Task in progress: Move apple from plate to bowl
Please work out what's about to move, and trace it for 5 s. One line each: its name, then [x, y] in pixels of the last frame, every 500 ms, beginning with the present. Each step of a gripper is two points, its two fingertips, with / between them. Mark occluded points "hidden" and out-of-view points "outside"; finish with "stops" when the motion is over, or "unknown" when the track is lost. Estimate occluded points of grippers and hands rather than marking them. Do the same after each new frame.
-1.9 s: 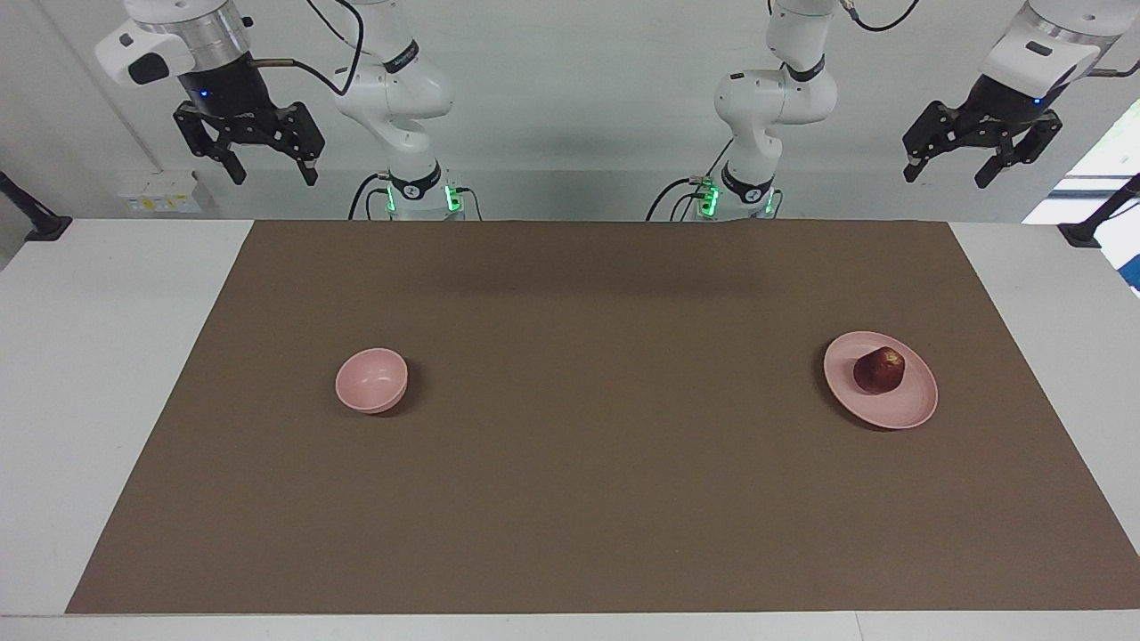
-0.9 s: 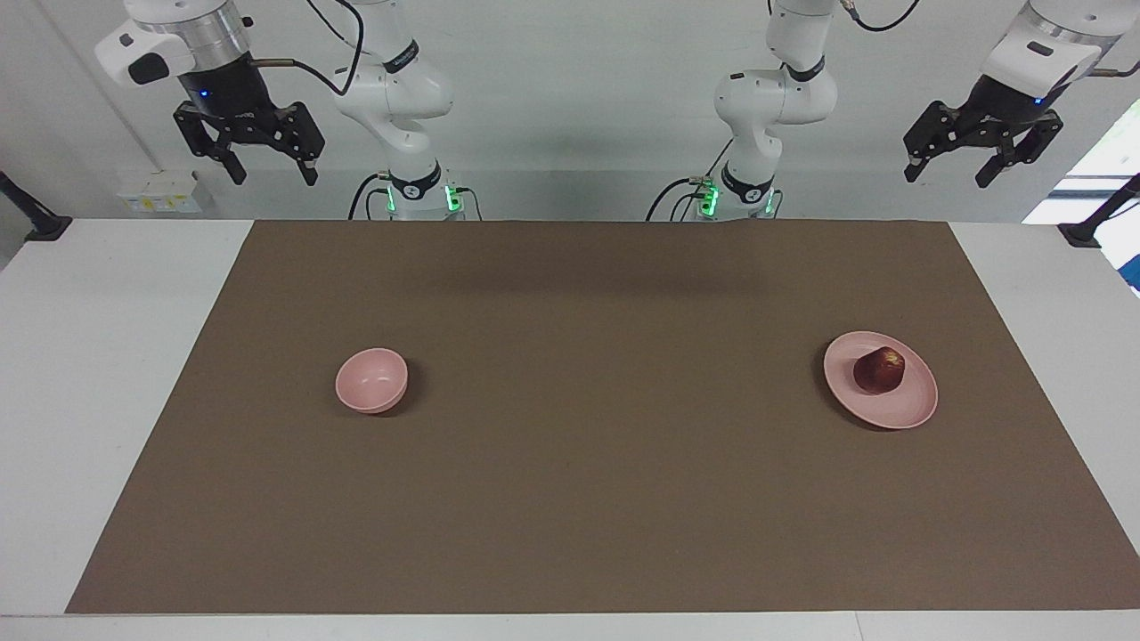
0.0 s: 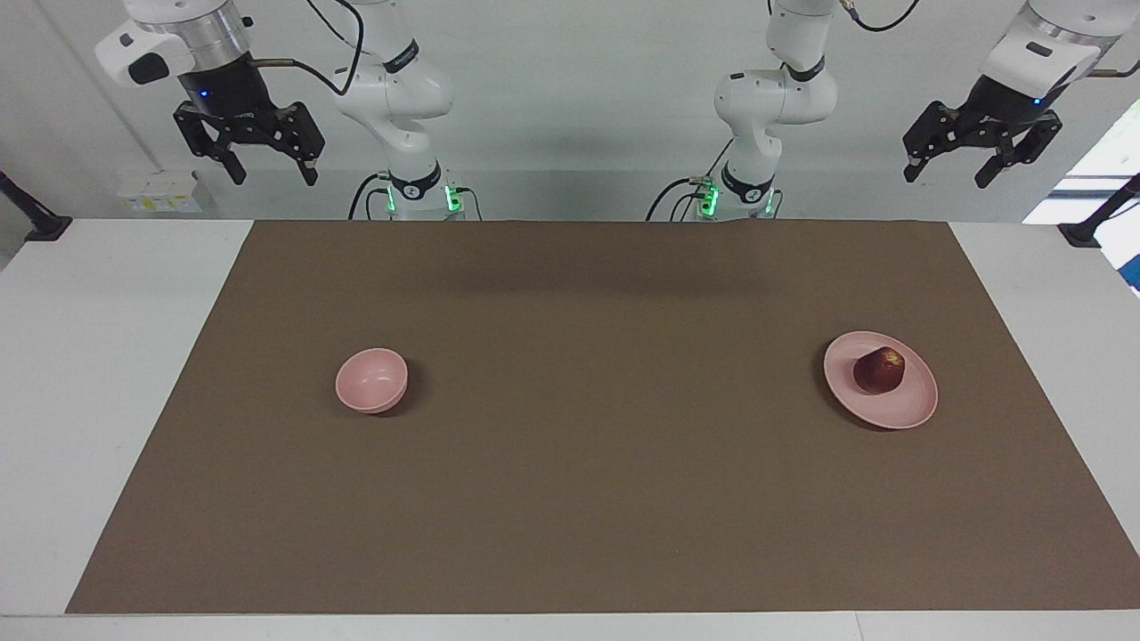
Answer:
dark red apple: [878, 370] [878, 370] [878, 370] [878, 370] [878, 370] [879, 370] [884, 369] [880, 346] [841, 319] [743, 304] [686, 292]
robot's left gripper: [913, 182]/[979, 186] [905, 213]/[970, 218] [883, 273]/[941, 276] [880, 308]/[934, 310] [871, 353]/[922, 352] [867, 370]/[915, 368] [869, 372]/[904, 371] [865, 337]/[903, 337] [793, 310]/[830, 313] [708, 292]/[741, 300] [662, 276]/[690, 289]
robot's right gripper: [243, 179]/[310, 180] [243, 179]/[310, 180] [243, 179]/[310, 180] [243, 179]/[310, 180] [243, 179]/[310, 180] [243, 179]/[310, 180] [243, 179]/[310, 180] [243, 179]/[310, 180] [243, 179]/[310, 180] [239, 172]/[306, 174] [303, 208]/[364, 211]

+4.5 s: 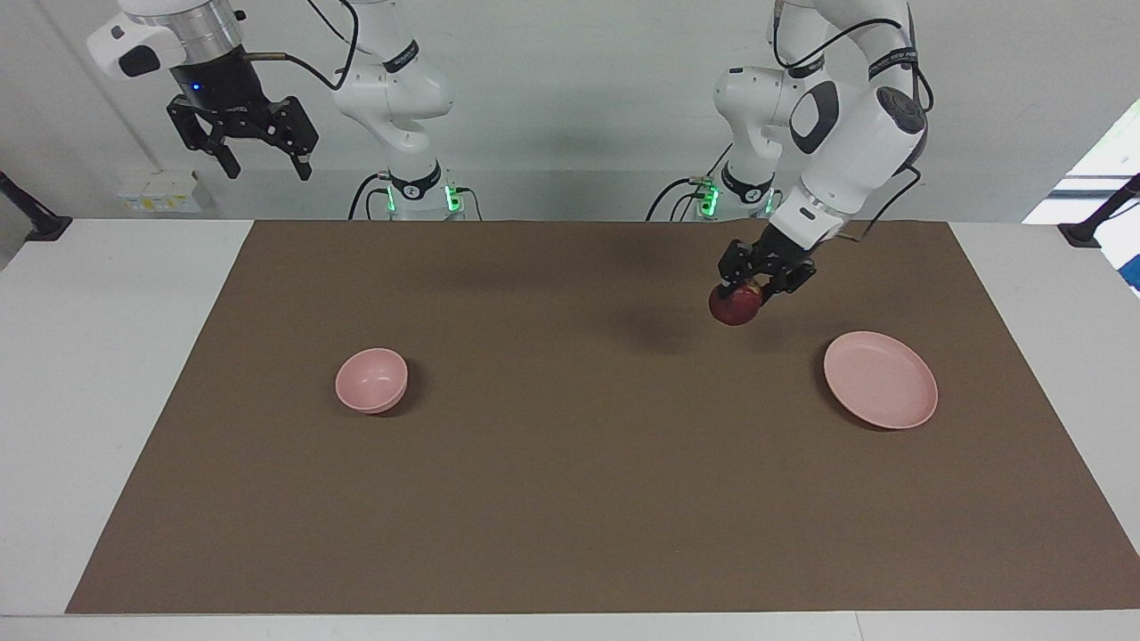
dark red apple: [734, 303] [683, 291] [637, 280] [614, 272] [605, 269] [599, 269] stops
robot's left gripper: [704, 290]/[736, 298] [660, 275]/[688, 288] [628, 268]/[655, 284] [608, 261]/[636, 277] [592, 255]/[620, 272] [591, 257]/[619, 272] [589, 255]/[617, 271] [584, 254]/[612, 269] stops
robot's right gripper: [240, 172]/[306, 174] [309, 215]/[369, 217] [385, 273]/[434, 283] [467, 261]/[502, 283] [523, 267]/[548, 301] [539, 250]/[560, 286] [558, 245]/[574, 282] [577, 246]/[592, 281] stops

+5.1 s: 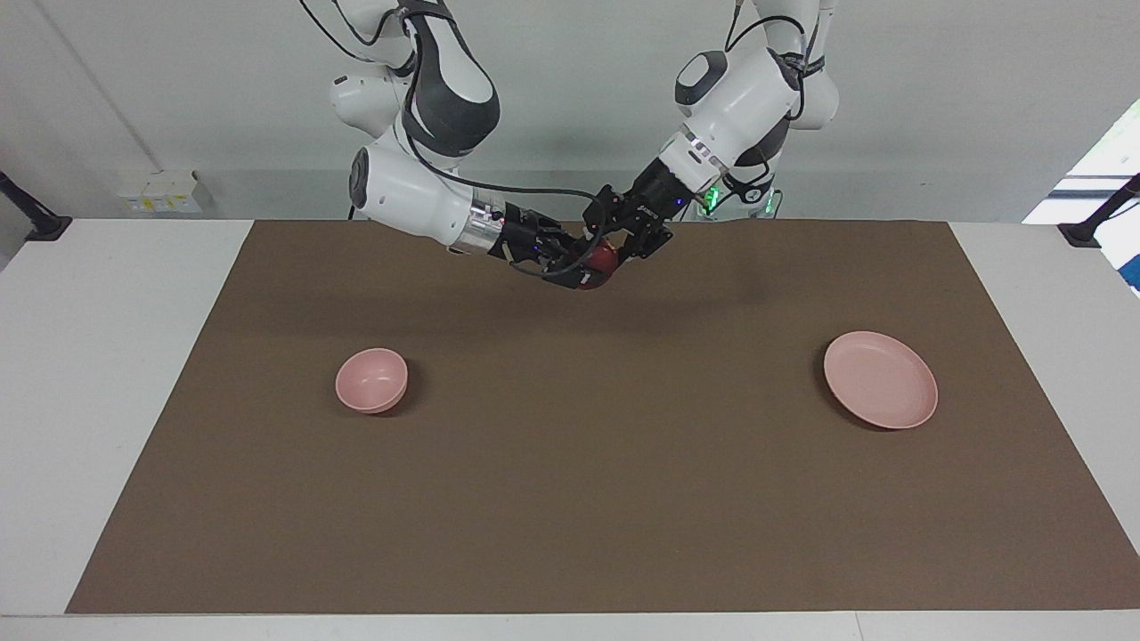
dark red apple: [593, 264] [593, 262] [580, 261] [531, 261] [470, 270] [387, 349] [375, 362] [368, 369] stops
robot's left gripper: [580, 252]/[607, 267] [579, 248]/[612, 267] [585, 249]/[622, 270] [660, 277]/[700, 285] [743, 302]/[792, 303] [798, 279]/[856, 283] [882, 201]/[949, 208] [884, 188]/[951, 196] stops
robot's right gripper: [584, 252]/[598, 278] [584, 252]/[600, 276] [581, 250]/[598, 274] [526, 253]/[543, 274] [429, 277]/[454, 288] [371, 348]/[411, 349] [354, 367]/[396, 363] [346, 372]/[387, 367] stops

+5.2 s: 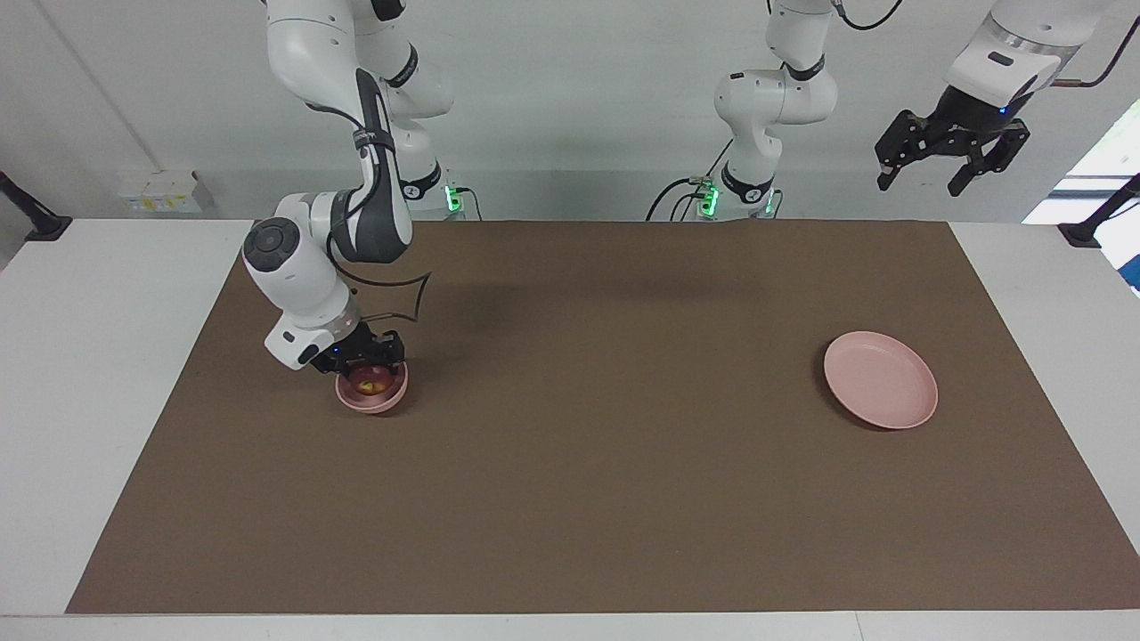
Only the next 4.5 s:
robot's right gripper: [352, 376]/[392, 371] [353, 381]/[393, 376] [351, 381]/[395, 375] [336, 383]/[388, 377] [306, 360]/[364, 353] [266, 276]/[331, 274] [267, 231]/[332, 233] [248, 187]/[314, 190] stops

